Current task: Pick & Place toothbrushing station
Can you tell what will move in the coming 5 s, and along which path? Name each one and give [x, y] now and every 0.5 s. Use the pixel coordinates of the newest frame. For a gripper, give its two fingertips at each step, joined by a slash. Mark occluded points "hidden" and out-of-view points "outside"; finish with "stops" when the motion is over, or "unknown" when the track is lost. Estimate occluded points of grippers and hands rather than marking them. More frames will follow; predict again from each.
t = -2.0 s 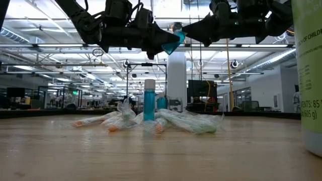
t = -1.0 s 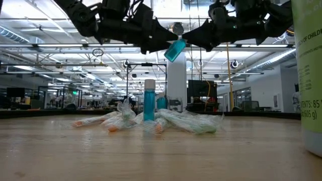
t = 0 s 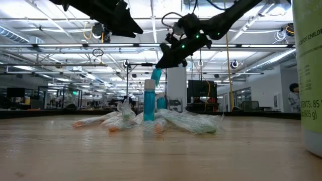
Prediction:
small blue mouthwash bottle: [156, 74] [162, 88] [163, 90] [162, 96] [162, 102] stops
robot's left gripper: [135, 36]/[142, 32] [134, 39]/[141, 36] [134, 39]/[141, 36] [134, 39]/[141, 36] [134, 39]/[141, 36] [133, 47]/[137, 41] [148, 60]/[139, 54] [153, 84]/[151, 80] [153, 83]/[150, 80] [154, 82]/[152, 78] [154, 89]/[152, 87]
robot's right gripper: [158, 68]/[160, 69] [162, 79]/[164, 79] [163, 81]/[165, 81] [163, 87]/[165, 87] [161, 84]/[165, 85] [161, 48]/[164, 49] [176, 30]/[178, 33] [175, 22]/[176, 26] stops

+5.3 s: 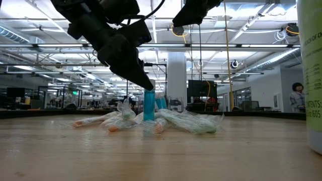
small blue mouthwash bottle: [149, 101] [149, 101] [149, 101] [150, 101] [153, 82] [156, 62] [157, 72] [158, 82] [158, 92] [158, 101] [157, 103]
robot's left gripper: [154, 89]/[153, 87] [155, 88]/[153, 87] [154, 88]/[153, 87] [156, 85]/[155, 85] [154, 36]/[155, 36] [157, 56]/[158, 55] [154, 78]/[156, 78] [157, 77]/[159, 76] [159, 85]/[161, 85] [159, 96]/[161, 96] [155, 84]/[160, 83]
robot's right gripper: [175, 22]/[176, 26] [175, 22]/[176, 26] [175, 22]/[176, 26] [175, 22]/[176, 26] [182, 14]/[182, 17] [194, 11]/[194, 14] [195, 14]/[195, 17] [195, 14]/[195, 17] [195, 15]/[195, 17] [194, 18]/[194, 21] [194, 18]/[194, 21]

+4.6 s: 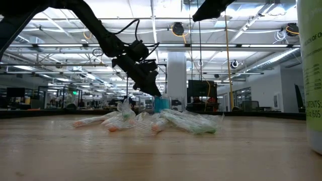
wrapped orange toothbrush: [94, 120] [94, 120] [94, 120] [94, 120] [94, 120] [94, 120] [94, 118] [86, 103] [86, 83] [123, 59] [135, 72]
robot's left gripper: [159, 96]/[161, 96] [154, 79]/[159, 77] [139, 81]/[144, 75] [112, 91]/[119, 87] [102, 109]/[115, 107] [105, 119]/[118, 120] [98, 121]/[108, 120] [99, 120]/[103, 120] [119, 77]/[119, 76] [139, 18]/[139, 18] [145, 50]/[145, 50]
robot's right gripper: [194, 18]/[194, 21] [194, 18]/[194, 21] [210, 28]/[210, 31] [225, 24]/[225, 27] [227, 20]/[226, 23] [227, 21]/[226, 24] [227, 21]/[226, 24] [227, 22]/[227, 25] [227, 22]/[227, 25] [227, 22]/[226, 25] [225, 24]/[225, 27]

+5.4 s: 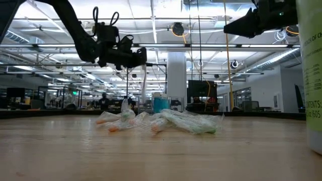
wrapped orange toothbrush: [144, 83] [143, 94] stops
wrapped orange toothbrush: [109, 118] [109, 118] [109, 118] [109, 118] [109, 118] [109, 118] [109, 118] [109, 118] [99, 116] [98, 98] [128, 52]
robot's left gripper: [146, 63]/[146, 63] [148, 73]/[148, 73] [144, 73]/[146, 73] [143, 65]/[150, 64] [138, 58]/[142, 53] [120, 92]/[129, 87] [118, 114]/[130, 110] [112, 120]/[125, 118] [109, 121]/[116, 120] [124, 110]/[124, 110] [144, 32]/[144, 32]

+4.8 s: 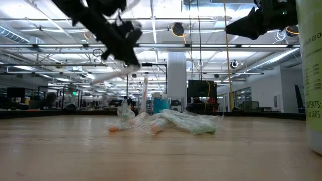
wrapped orange toothbrush: [116, 75] [138, 50] [146, 75] [145, 87] [146, 94] [148, 94] stops
wrapped green toothbrush: [126, 114] [126, 114] [126, 114] [126, 114] [126, 114] [126, 114] [126, 114] [126, 114] [126, 114] [125, 113] [117, 114]
robot's left gripper: [140, 64]/[140, 64] [149, 22]/[149, 22] [150, 53]/[150, 53] [148, 65]/[148, 65] [151, 72]/[152, 72] [148, 63]/[156, 63] [155, 45]/[162, 41] [142, 80]/[149, 76] [139, 110]/[149, 108] [129, 118]/[142, 117] [127, 122]/[139, 122]

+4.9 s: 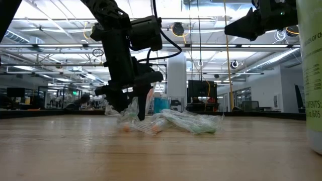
wrapped orange toothbrush: [129, 124] [102, 121] [122, 88] [141, 51] [146, 64] [149, 85] [148, 95] stops
wrapped green toothbrush: [123, 113] [93, 118] [89, 119] stops
robot's left gripper: [127, 122]/[140, 122] [133, 123]/[136, 123] [160, 76]/[161, 75] [153, 19]/[153, 19] [148, 41]/[149, 41] [153, 64]/[153, 64] [154, 76]/[154, 75] [148, 79]/[152, 78] [145, 58]/[154, 56] [114, 65]/[115, 59] [131, 97]/[133, 96]

